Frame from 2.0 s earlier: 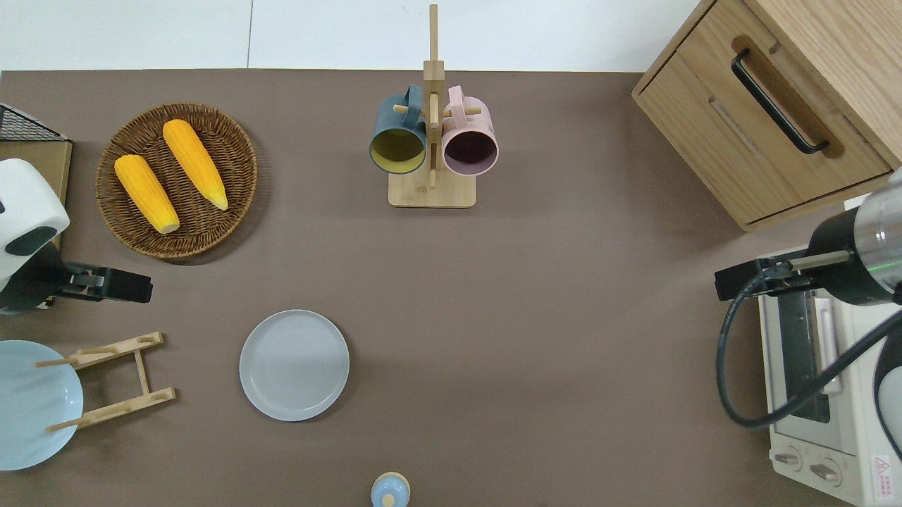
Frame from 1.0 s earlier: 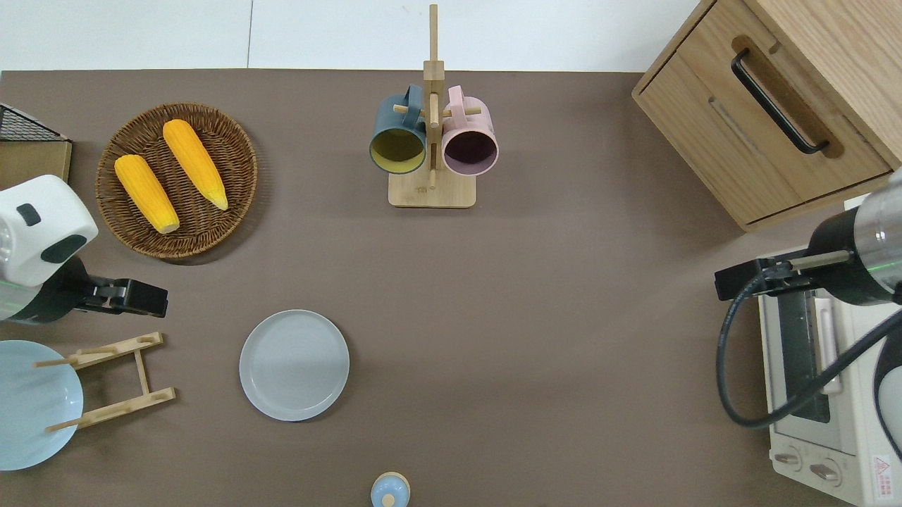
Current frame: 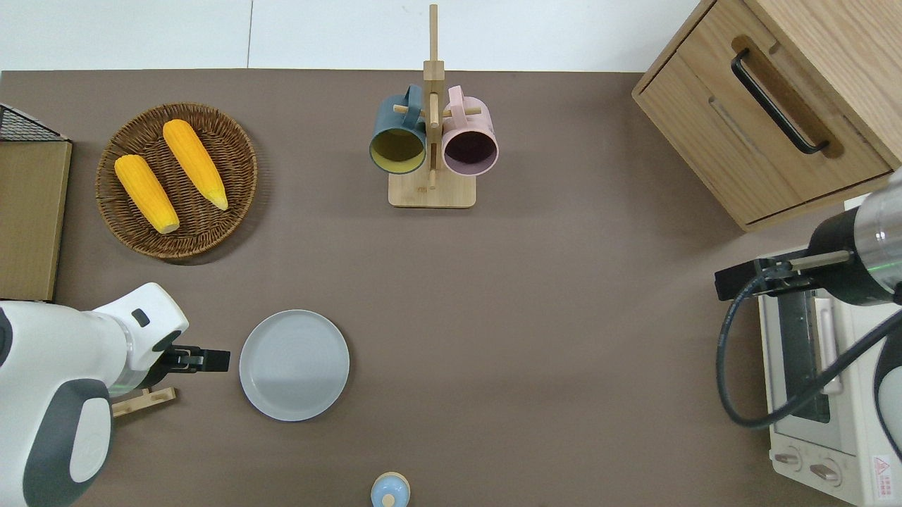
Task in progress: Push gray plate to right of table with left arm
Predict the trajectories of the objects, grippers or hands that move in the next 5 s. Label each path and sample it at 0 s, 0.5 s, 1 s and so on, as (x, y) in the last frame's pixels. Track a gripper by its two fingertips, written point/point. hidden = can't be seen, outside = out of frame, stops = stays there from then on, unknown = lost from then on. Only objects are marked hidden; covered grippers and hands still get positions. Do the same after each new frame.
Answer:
gray plate: (295, 365) (295, 365) (295, 365) (295, 365) (295, 372) (323, 365) (351, 358) (438, 352) (512, 351) (555, 341) (575, 339)
robot's left gripper: (222, 362)/(164, 359) (249, 374)/(196, 372) (261, 376)/(211, 374) (263, 375)/(223, 373) (247, 372)/(244, 372) (251, 371)/(249, 371) (300, 362)/(298, 363) (390, 361)/(389, 361) (464, 362)/(462, 363) (508, 355)/(506, 356) (534, 355)/(525, 358)

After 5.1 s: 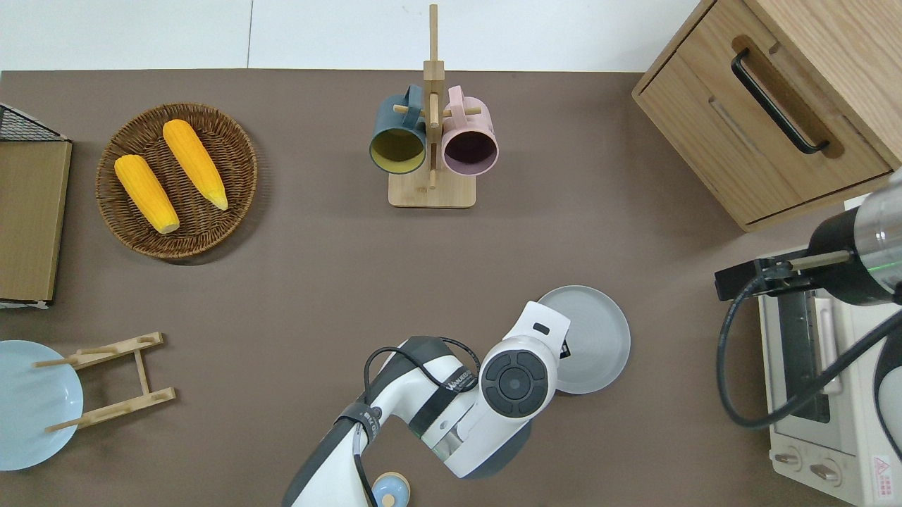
robot's left gripper: (536, 354)/(522, 358) (537, 332)/(490, 349) (473, 321)/(423, 337) (394, 314)/(338, 326) (312, 316)/(249, 322) (282, 298)/(214, 303) (268, 287)/(193, 288) (271, 291)/(195, 290) (263, 295)/(186, 295) stops

